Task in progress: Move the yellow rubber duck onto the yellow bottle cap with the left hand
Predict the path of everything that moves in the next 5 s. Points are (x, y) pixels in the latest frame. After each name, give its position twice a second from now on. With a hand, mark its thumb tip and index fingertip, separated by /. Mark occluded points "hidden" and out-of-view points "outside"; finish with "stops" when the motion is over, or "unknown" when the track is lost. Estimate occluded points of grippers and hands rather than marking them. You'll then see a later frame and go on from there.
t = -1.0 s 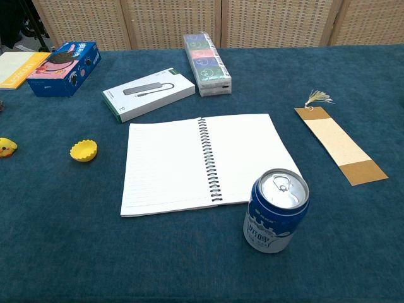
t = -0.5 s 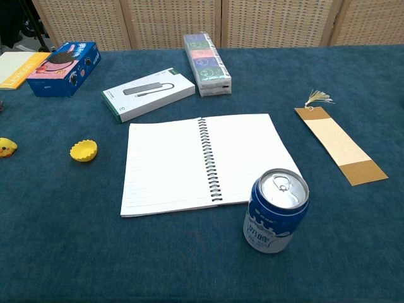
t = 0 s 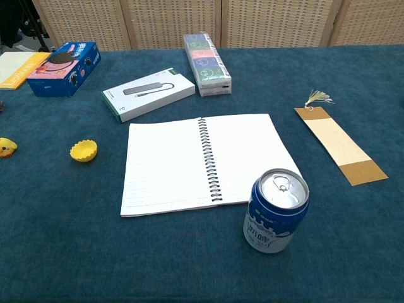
yellow rubber duck: (6, 147) (6, 147) (6, 147) (6, 147) (6, 147) (6, 147) (6, 147) (5, 147) (10, 141) (30, 132) (64, 127)
left robot hand: outside outside outside outside (0, 149)/(4, 126) (0, 153)/(6, 132) (0, 154)/(5, 138) (0, 154)/(4, 140) (5, 147)/(8, 134) (26, 138)/(29, 123) (60, 134)/(64, 118)

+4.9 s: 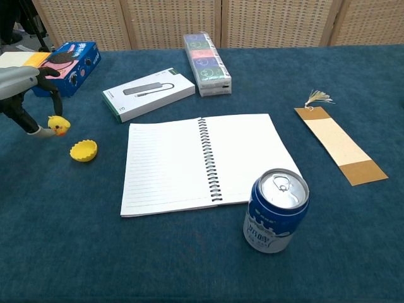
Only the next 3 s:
yellow rubber duck: (59, 125) (83, 133) (90, 139) (85, 144) (82, 146) stops
left robot hand: (55, 132)/(59, 117) (79, 140)/(84, 125) (86, 146)/(91, 131) (80, 150)/(86, 135) (74, 154)/(88, 121) (42, 141)/(59, 89) outside

